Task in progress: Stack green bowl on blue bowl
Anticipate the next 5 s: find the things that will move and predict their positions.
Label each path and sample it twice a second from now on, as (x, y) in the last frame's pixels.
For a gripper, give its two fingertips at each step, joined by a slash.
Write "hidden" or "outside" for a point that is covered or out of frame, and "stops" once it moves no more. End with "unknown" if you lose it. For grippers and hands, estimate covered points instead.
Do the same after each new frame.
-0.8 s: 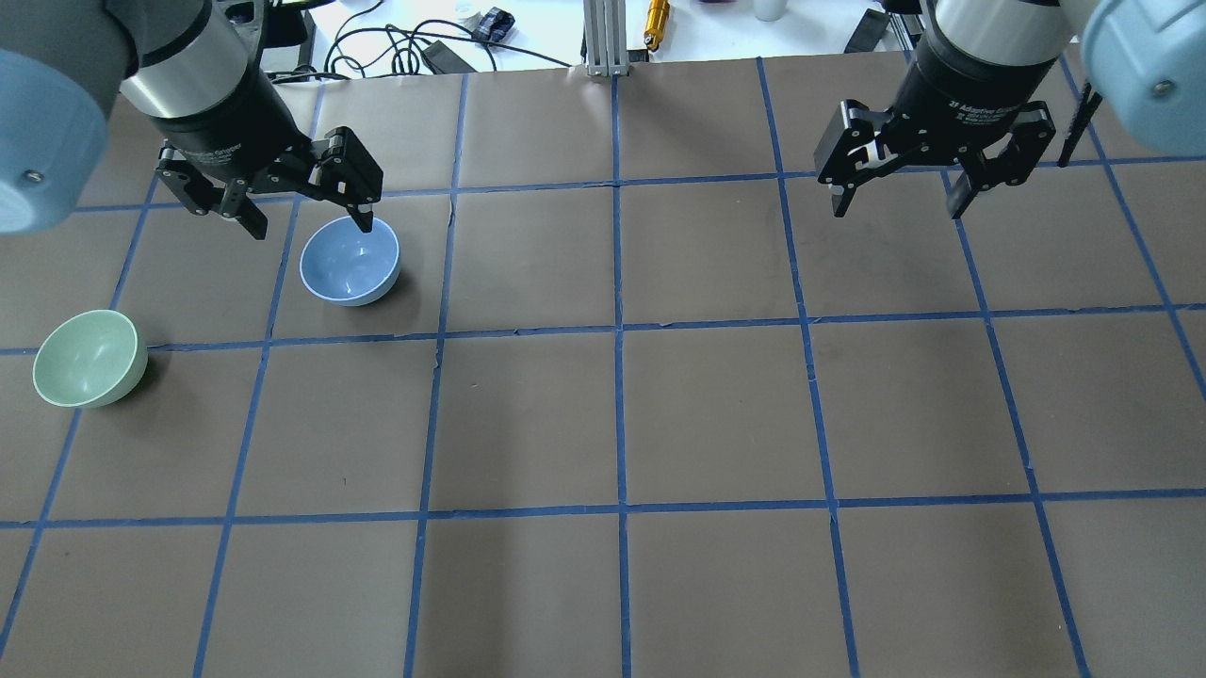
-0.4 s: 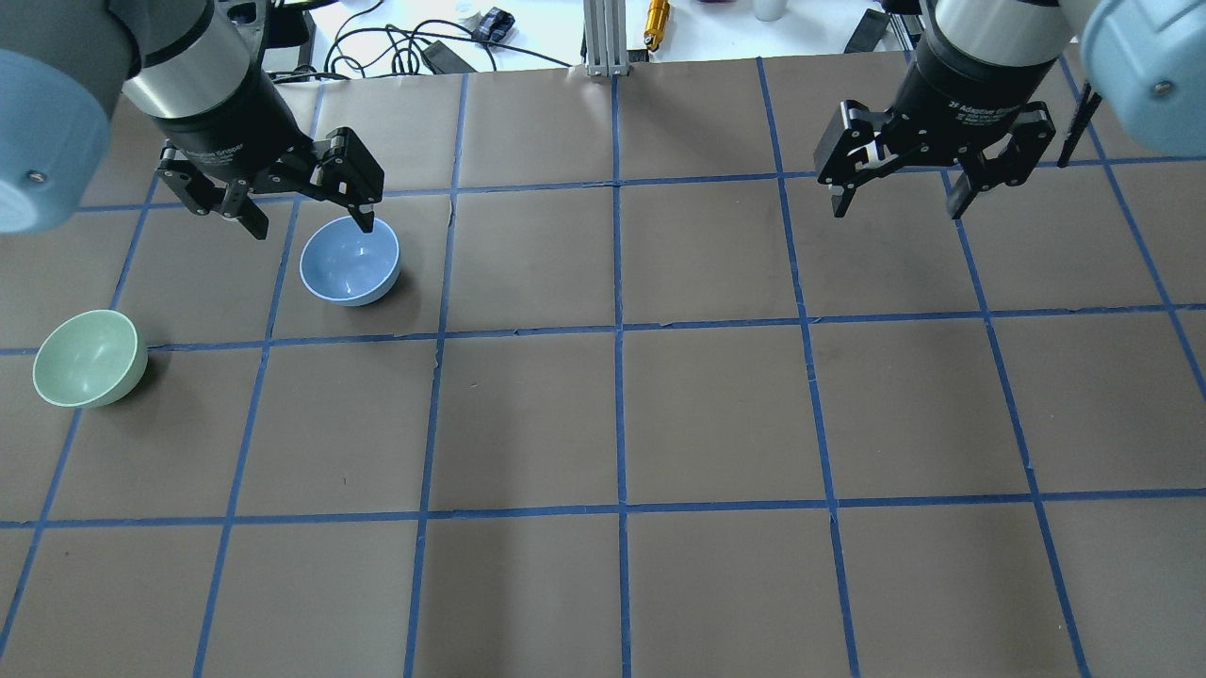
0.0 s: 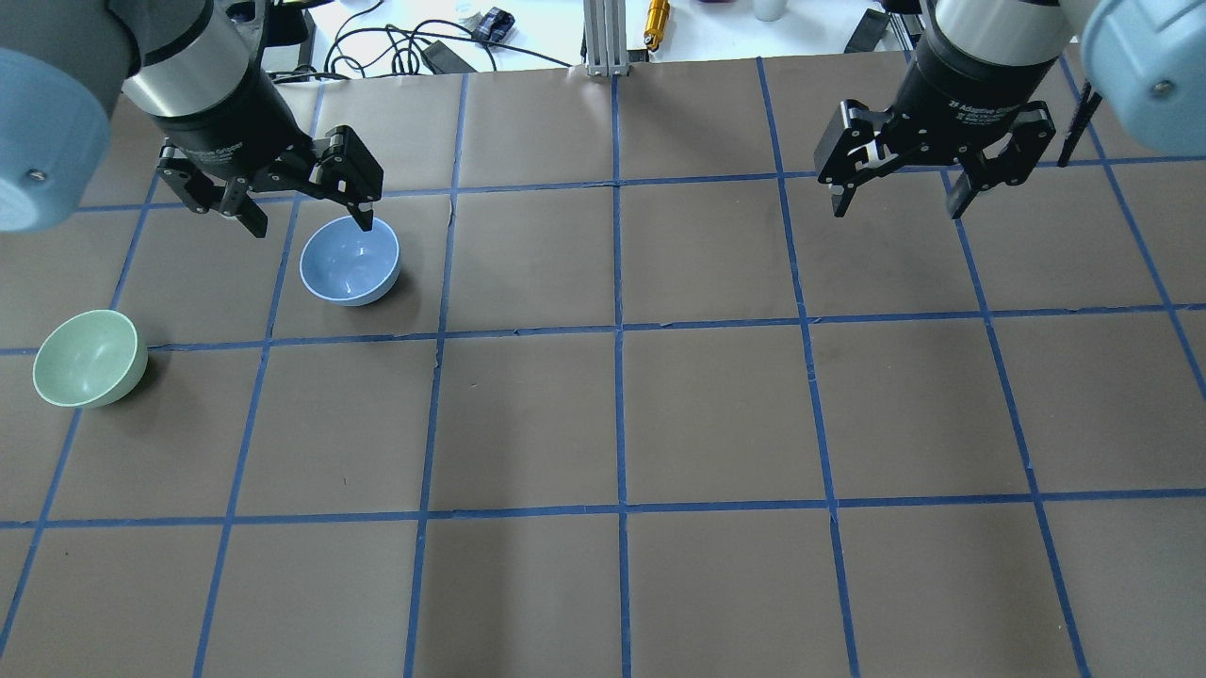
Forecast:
green bowl: (90, 360) (90, 360) (90, 360) (90, 360) (90, 360) (90, 360) (90, 362) (88, 360) (110, 332) (179, 280) (248, 229)
robot's left gripper: (269, 229)/(365, 223) (211, 222)/(303, 217) (89, 248)/(172, 243) (2, 277)/(74, 279) outside/(54, 322) (9, 341)/(65, 347) (42, 362)/(65, 364) (53, 364)/(56, 364) (58, 330)/(61, 330) (137, 260)/(140, 261) (211, 221)/(214, 222)

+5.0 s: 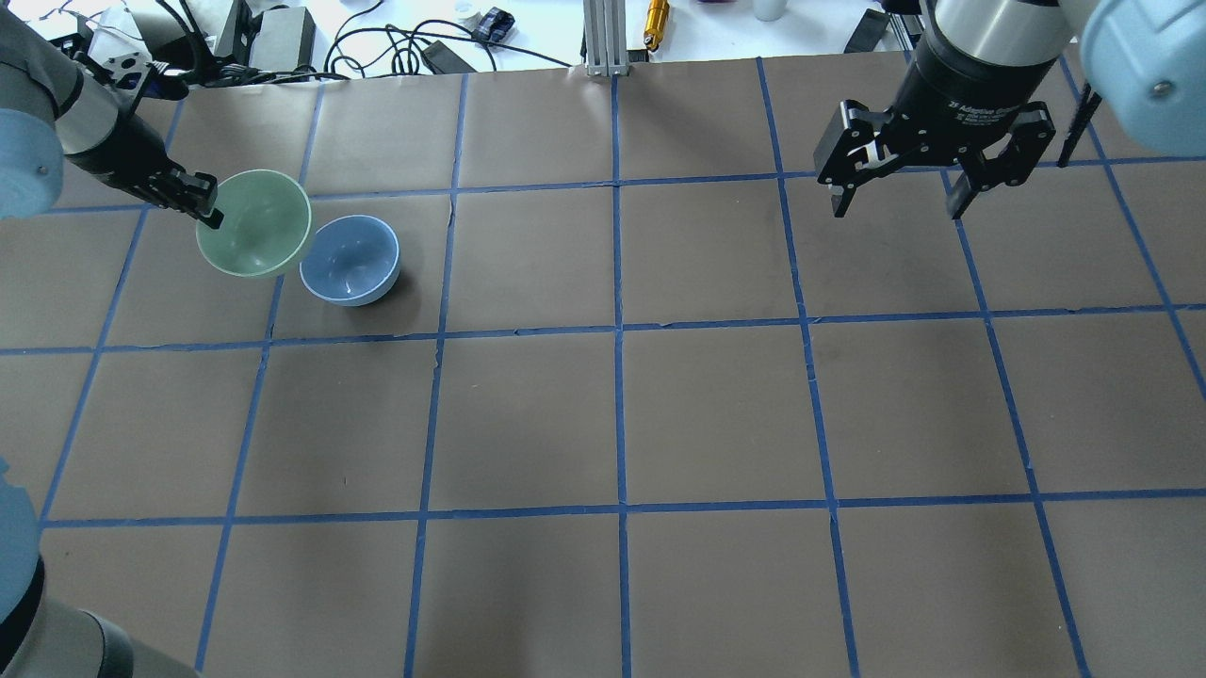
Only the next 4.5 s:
green bowl: (254, 224) (289, 230) (316, 238) (329, 248) (339, 251) stops
robot's left gripper: (217, 221)/(220, 221) (261, 227)/(264, 227) (278, 242)/(280, 242) (288, 253)/(291, 253) (290, 256)/(295, 256) (266, 244)/(314, 239) (283, 212)/(342, 208) (293, 204)/(370, 205) (284, 209)/(374, 204) (278, 211)/(371, 205)

